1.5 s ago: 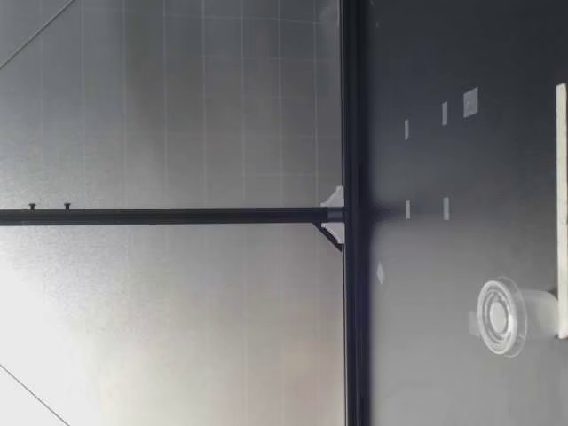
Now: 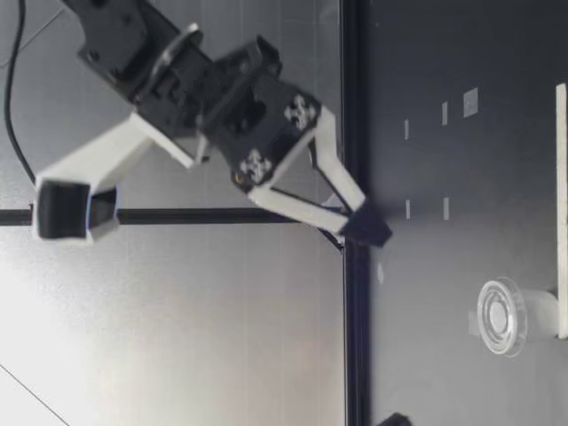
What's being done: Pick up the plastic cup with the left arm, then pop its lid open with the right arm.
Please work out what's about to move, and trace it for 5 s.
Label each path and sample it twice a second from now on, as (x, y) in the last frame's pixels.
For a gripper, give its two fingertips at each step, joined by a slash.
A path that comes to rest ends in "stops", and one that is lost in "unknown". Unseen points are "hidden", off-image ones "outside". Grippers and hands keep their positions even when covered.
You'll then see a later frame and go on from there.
clear plastic cup with lid: (515, 317) (515, 317) (515, 317) (515, 317) (514, 318) (512, 312) (514, 299) (450, 287) (340, 277) (250, 267) (244, 260)
left gripper: (405, 415)/(431, 424) (493, 388)/(524, 402) (517, 356)/(557, 361) (500, 340)/(543, 341) (507, 329)/(555, 326) (512, 322)/(559, 318) (517, 310)/(559, 308) (457, 293)/(493, 292) (356, 277)/(383, 275) (273, 262)/(293, 259) (267, 254)/(283, 250)
right gripper: (383, 246)/(390, 235) (422, 279)/(429, 268) (447, 290)/(454, 279) (467, 288)/(474, 277) (483, 293)/(491, 283) (498, 286)/(506, 275) (507, 276)/(514, 264) (437, 239)/(456, 225) (319, 182)/(355, 163) (218, 145)/(275, 126) (189, 187)/(271, 190)

